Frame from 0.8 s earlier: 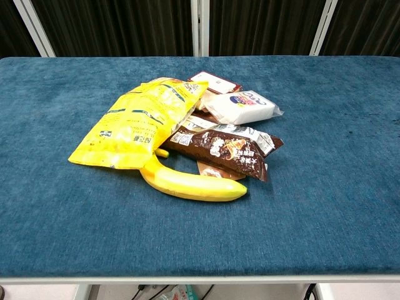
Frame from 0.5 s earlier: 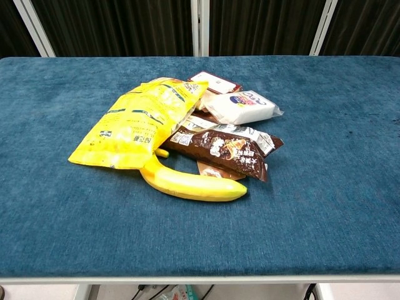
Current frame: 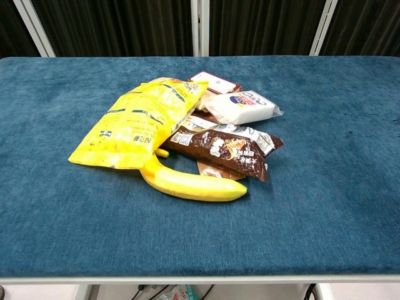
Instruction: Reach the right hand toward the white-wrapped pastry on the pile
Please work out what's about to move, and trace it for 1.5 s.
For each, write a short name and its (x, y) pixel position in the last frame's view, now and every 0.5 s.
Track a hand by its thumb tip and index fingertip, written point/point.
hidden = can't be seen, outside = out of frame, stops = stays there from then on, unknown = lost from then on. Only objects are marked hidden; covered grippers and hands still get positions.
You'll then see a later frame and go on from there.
five-fingered robot hand: outside (302, 109)/(270, 47) (269, 128)/(242, 77) (241, 125)/(226, 92)

